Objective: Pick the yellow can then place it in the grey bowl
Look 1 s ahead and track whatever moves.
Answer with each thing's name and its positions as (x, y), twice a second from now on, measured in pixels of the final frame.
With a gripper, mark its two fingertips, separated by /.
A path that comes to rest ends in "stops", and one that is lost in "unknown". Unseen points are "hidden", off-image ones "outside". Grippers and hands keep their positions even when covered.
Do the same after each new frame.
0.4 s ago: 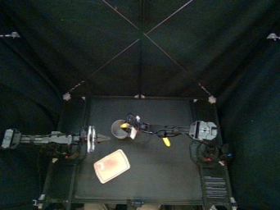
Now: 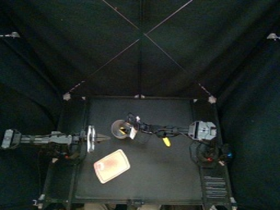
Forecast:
right gripper: (123, 123)/(120, 129) (125, 123)/(123, 132) (140, 133)/(140, 141)

